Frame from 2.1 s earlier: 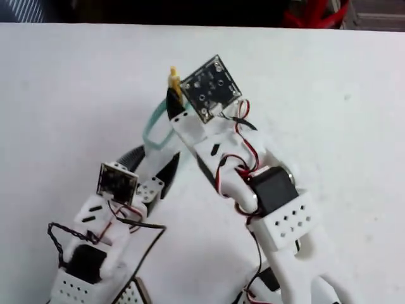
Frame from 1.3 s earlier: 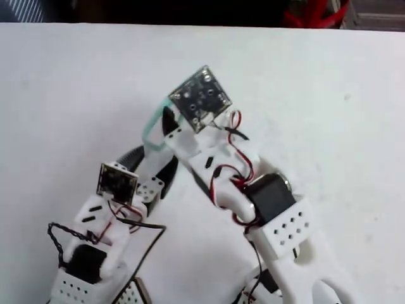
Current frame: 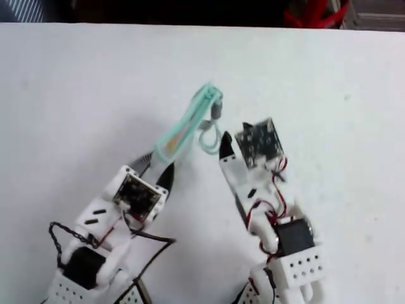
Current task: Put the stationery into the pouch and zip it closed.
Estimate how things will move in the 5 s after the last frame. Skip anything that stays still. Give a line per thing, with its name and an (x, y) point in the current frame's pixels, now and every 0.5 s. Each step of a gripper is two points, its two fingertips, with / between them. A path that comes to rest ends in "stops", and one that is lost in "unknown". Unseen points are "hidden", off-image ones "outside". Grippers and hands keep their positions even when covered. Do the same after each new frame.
clear pouch with teal trim: (185, 130) (197, 151) (197, 152) (197, 153) (198, 155) (200, 157) (208, 159) (217, 161) (214, 162) (209, 163) (209, 165)
yellow pen: (173, 143) (180, 165) (180, 168) (180, 168) (181, 170) (185, 171) (194, 173) (203, 174) hidden hidden hidden
left gripper: (161, 149)/(174, 160) (170, 167)/(180, 180) (169, 169)/(180, 183) (169, 170)/(179, 184) (171, 170)/(181, 185) (174, 171)/(185, 186) (183, 171)/(194, 187) (192, 172)/(204, 189) (190, 172)/(201, 187) (185, 172)/(195, 184) (189, 173)/(199, 182)
right gripper: (226, 130)/(244, 122) (214, 142)/(234, 125) (225, 132)/(255, 116) (219, 132)/(247, 115) (228, 130)/(244, 119) (238, 128)/(243, 123) (248, 130)/(255, 125) (259, 131)/(266, 128) (231, 149)/(238, 144) (194, 171)/(201, 165) (214, 174)/(233, 156)

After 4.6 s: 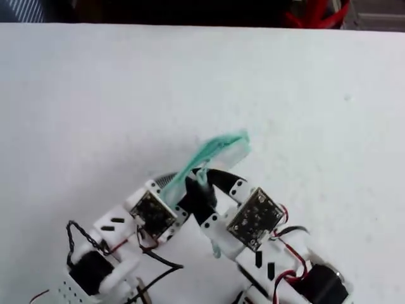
clear pouch with teal trim: (208, 163) (209, 165) (209, 166) (203, 168) (187, 173) (177, 177) (177, 178) (179, 168) (181, 159) (181, 155) (186, 161)
left gripper: (184, 172)/(194, 184) (190, 173)/(200, 182) (192, 175)/(202, 182) (184, 176)/(197, 185) (160, 172)/(185, 185) (142, 164)/(175, 183) (141, 160)/(174, 183) (140, 164)/(178, 191) (154, 170)/(192, 202) (174, 165)/(193, 184) (171, 160)/(182, 170)
right gripper: (187, 175)/(193, 169) (221, 174)/(243, 152) (238, 169)/(262, 133) (229, 161)/(238, 119) (219, 174)/(227, 152) (199, 192)/(211, 174) (183, 195)/(188, 170) (186, 182)/(192, 163) (189, 171)/(196, 158) (187, 167)/(195, 153) (190, 170)/(197, 160)

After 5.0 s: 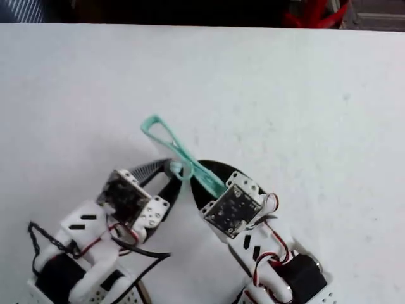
clear pouch with teal trim: (186, 161) (181, 165) (175, 168) (169, 167) (160, 162) (151, 156) (158, 176) (164, 198) (169, 200) (175, 197) (177, 195)
grey marker with pink cap: hidden hidden hidden hidden hidden (161, 163) (171, 186) (178, 207) hidden hidden hidden
left gripper: (171, 160)/(182, 170) (151, 137)/(161, 147) (131, 115)/(140, 123) (111, 100)/(120, 107) (92, 96)/(101, 101) (73, 92)/(82, 96) (110, 94)/(119, 100) (130, 110)/(140, 120) (130, 117)/(139, 131) stops
right gripper: (190, 170)/(197, 160) (187, 178)/(194, 169) (184, 187)/(191, 177) (182, 193)/(189, 183) (184, 195)/(189, 187) (186, 196)/(190, 191) (206, 180)/(210, 176) (208, 157)/(217, 149) (179, 164)/(195, 147) (150, 180)/(172, 159) (155, 169)/(173, 154)

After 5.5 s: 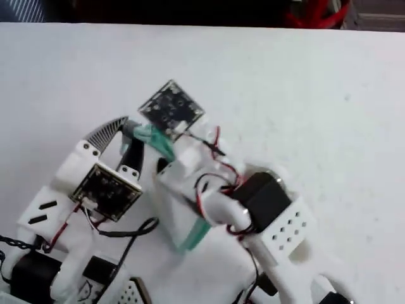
clear pouch with teal trim: (180, 193) (176, 191) (179, 182) (216, 142) (252, 103) (221, 124) (214, 168) (242, 165) (241, 170) (239, 175) (238, 177)
yellow pen: hidden hidden hidden hidden hidden hidden (234, 171) (263, 163) (260, 166) (257, 168) (255, 169)
grey marker with pink cap: hidden hidden hidden hidden hidden hidden (236, 169) (265, 161) (260, 165) (256, 170) (252, 173)
green and white glue stick: hidden hidden hidden hidden hidden hidden (246, 165) (276, 155) (273, 159) (271, 162) (270, 164)
left gripper: (128, 117)/(137, 130) (108, 107)/(119, 119) (93, 102)/(107, 112) (97, 118)/(123, 124) (101, 133)/(140, 135) (115, 140)/(152, 142) (117, 148)/(152, 150) (117, 145)/(153, 147) (117, 145)/(153, 147) (117, 146)/(154, 147) (113, 147)/(149, 147)
right gripper: (160, 158)/(173, 149) (167, 170)/(178, 162) (180, 173)/(190, 165) (217, 137)/(227, 130) (254, 101)/(265, 94) (222, 115)/(231, 108) (173, 183)/(175, 155) (197, 179)/(203, 155) (191, 185)/(203, 157) (186, 191)/(203, 159) (181, 194)/(201, 161)

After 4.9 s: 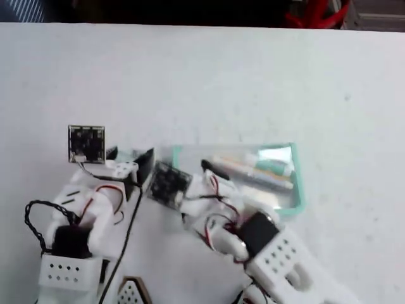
clear pouch with teal trim: (237, 179) (238, 173) (239, 168) stops
yellow pen: (254, 170) (256, 165) (257, 160) stops
grey marker with pink cap: (252, 174) (253, 170) (255, 167) stops
green and white glue stick: (269, 165) (272, 162) (275, 159) stops
left gripper: (117, 146)/(154, 148) (98, 148)/(130, 144) (79, 150)/(106, 141) (64, 149)/(93, 141) (51, 147)/(89, 142) (40, 149)/(82, 146) (30, 175)/(69, 165) (63, 174)/(99, 167) (100, 180)/(128, 178) (116, 199)/(135, 200) (118, 204)/(135, 205)
right gripper: (182, 195)/(202, 160) (178, 187)/(194, 162) (174, 180)/(186, 164) (201, 173)/(210, 164) (250, 167)/(257, 162) (292, 169)/(298, 166) (305, 200)/(312, 197) (299, 184)/(306, 181) (279, 177)/(285, 174) (254, 200)/(260, 196) (249, 212)/(256, 208)

